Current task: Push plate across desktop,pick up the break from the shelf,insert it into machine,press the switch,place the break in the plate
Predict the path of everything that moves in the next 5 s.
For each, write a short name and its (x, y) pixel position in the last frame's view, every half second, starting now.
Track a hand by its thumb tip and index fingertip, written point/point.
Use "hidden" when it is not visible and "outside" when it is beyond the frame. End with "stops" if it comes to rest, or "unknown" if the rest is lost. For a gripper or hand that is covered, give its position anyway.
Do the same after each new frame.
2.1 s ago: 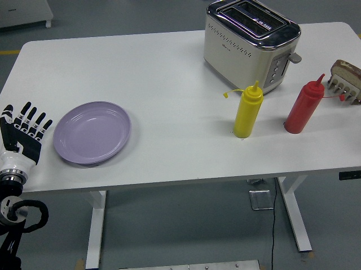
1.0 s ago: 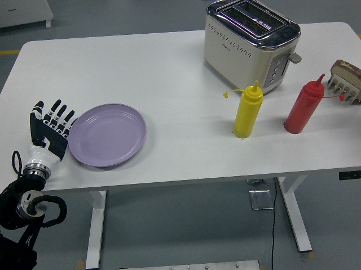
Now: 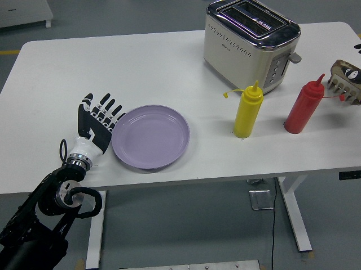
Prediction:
purple plate: (151, 137) (164, 140) (170, 141) stops
slice of bread: (347, 80) (347, 80) (347, 80) (347, 78) (347, 60) (345, 24) hidden (264, 0) (259, 0) (258, 1) (256, 8)
left robot hand: (91, 95)/(109, 94) (106, 91)/(125, 91) (115, 89)/(133, 89) (100, 84)/(119, 83) (53, 79)/(75, 75) (12, 87)/(34, 81) (0, 90)/(12, 84) (0, 90)/(2, 84) (0, 90)/(2, 84) (0, 89)/(8, 83) (0, 89)/(12, 84)
right robot hand: (342, 69)/(354, 47) (339, 71)/(350, 51) (341, 75)/(350, 60) (342, 73)/(350, 60) (350, 50)/(357, 37) (357, 14)/(360, 3) outside outside outside (270, 0)/(272, 0) (264, 0)/(267, 0)

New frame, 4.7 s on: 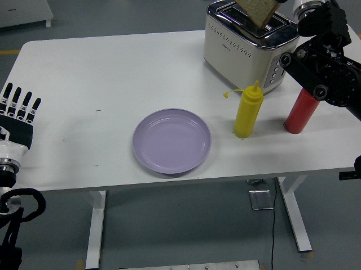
slice of bread: (258, 3) (256, 11) (254, 16) (249, 19) stops
left robot hand: (0, 89)/(11, 84) (0, 89)/(12, 84) (0, 92)/(17, 87) (0, 94)/(18, 89) (0, 95)/(16, 90) (0, 95)/(12, 90) (0, 94)/(10, 89) (0, 92)/(8, 87) stops
right robot hand: (268, 0)/(271, 0) (261, 0)/(265, 0) (258, 4)/(264, 0) (257, 3)/(264, 0) (287, 0)/(288, 0) outside (360, 20)/(359, 5) (345, 37)/(338, 25) (333, 45)/(325, 33) (323, 53)/(313, 42) (315, 58)/(305, 48)

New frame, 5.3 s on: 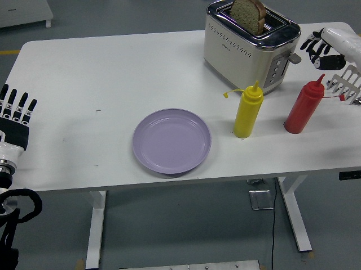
slice of bread: (248, 19) (248, 19) (248, 19) (248, 19) (248, 19) (247, 23) (245, 28) (245, 31) (246, 26) (247, 20) (247, 20)
grey toaster lever: (295, 58) (295, 58) (295, 58) (295, 58) (295, 59) (292, 64) (289, 70) (288, 72) (291, 66) (293, 61) (293, 61)
right robot hand: (312, 60)/(301, 49) (317, 58)/(306, 45) (321, 60)/(311, 46) (314, 63)/(303, 53) (303, 65)/(292, 57) (298, 69)/(287, 62) (294, 74)/(285, 68) (293, 76)/(284, 70) (299, 69)/(289, 61) (311, 55)/(301, 46) (328, 27)/(320, 19)

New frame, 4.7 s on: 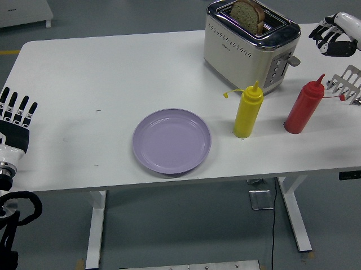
left robot hand: (0, 93)/(7, 88) (0, 92)/(7, 87) (0, 92)/(7, 87) (0, 91)/(7, 86) (0, 92)/(8, 87) (0, 95)/(8, 90) (0, 96)/(8, 91) (0, 93)/(7, 88) (0, 88)/(8, 83) (0, 85)/(8, 80) (0, 85)/(6, 80)
right robot hand: (319, 47)/(309, 37) (335, 13)/(328, 6) (353, 3)/(347, 0) (355, 1)/(350, 0) (300, 1)/(295, 0) (253, 6)/(254, 0) (238, 15)/(244, 0) (237, 17)/(246, 1) (243, 18)/(252, 4) (247, 18)/(255, 7) (246, 16)/(254, 5)

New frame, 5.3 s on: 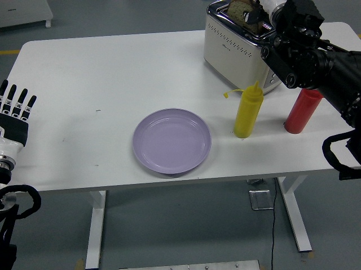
slice of bread: (244, 15) (246, 7) (252, 0) hidden (162, 39) (155, 111) (159, 128) (164, 128) (167, 130) (168, 128) (170, 129)
left robot hand: (0, 86)/(6, 80) (0, 88)/(8, 83) (0, 90)/(9, 85) (0, 92)/(6, 87) (0, 94)/(4, 89) (0, 94)/(5, 89) (0, 94)/(6, 89) (0, 93)/(7, 89) (0, 92)/(7, 87) stops
right robot hand: (244, 14)/(252, 3) (245, 7)/(252, 0) (251, 0)/(257, 0) outside (162, 20)/(153, 16) (149, 88)/(142, 76) (153, 105)/(147, 94) (158, 106)/(154, 95) (163, 109)/(158, 98) (166, 108)/(162, 97) (168, 107)/(163, 95)

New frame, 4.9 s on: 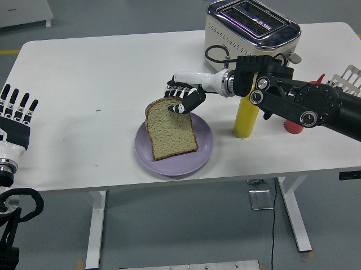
left robot hand: (0, 90)/(8, 85) (0, 91)/(10, 86) (0, 92)/(10, 87) (0, 95)/(11, 90) (0, 97)/(4, 92) (0, 93)/(2, 88) (0, 92)/(1, 86) (0, 91)/(3, 86) (0, 92)/(8, 87) (0, 91)/(13, 86) (0, 84)/(14, 80)
right robot hand: (169, 108)/(164, 98) (168, 101)/(158, 85) (162, 89)/(152, 65) (182, 17)/(177, 12) outside outside outside outside outside outside outside

